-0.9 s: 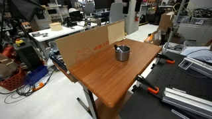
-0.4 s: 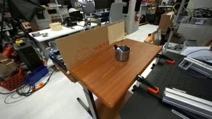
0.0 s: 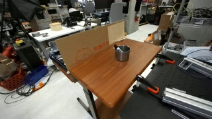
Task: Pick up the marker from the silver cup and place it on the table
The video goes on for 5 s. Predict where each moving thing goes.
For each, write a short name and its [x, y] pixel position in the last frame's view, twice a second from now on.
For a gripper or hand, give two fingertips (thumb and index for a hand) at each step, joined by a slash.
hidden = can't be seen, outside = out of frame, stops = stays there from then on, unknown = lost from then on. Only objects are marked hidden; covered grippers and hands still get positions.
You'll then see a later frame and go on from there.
gripper: [137, 11]/[126, 13] [137, 13]/[127, 15] [137, 19]/[127, 22] [134, 24]/[125, 28] [129, 31]/[120, 35] [125, 37]/[116, 41] [123, 40]/[114, 44] [122, 42]/[113, 47] [120, 45]/[114, 48] [117, 46]/[115, 47] [117, 46]/[116, 47]

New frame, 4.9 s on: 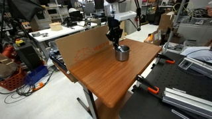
white marker with black cap: [121, 50] [121, 48] [123, 38] [131, 32] [134, 35] [134, 41] [135, 44] [135, 47] [134, 48] stops
human hand: [206, 9]/[203, 11] [208, 9]/[205, 11] outside outside [202, 8]/[198, 11] [199, 12]/[194, 15] [198, 17]/[193, 20] [197, 19]/[192, 21] [197, 19]/[192, 22] [198, 17]/[193, 20] outside
gripper: [117, 46]/[115, 47] [117, 44]/[115, 45] [119, 33]/[117, 33] [127, 26]/[125, 26] [131, 31]/[129, 31] [130, 37]/[128, 38] [131, 41]/[129, 42] [131, 45]/[129, 45] [132, 44]/[127, 46] [132, 42]/[124, 45] [131, 41]/[123, 44]

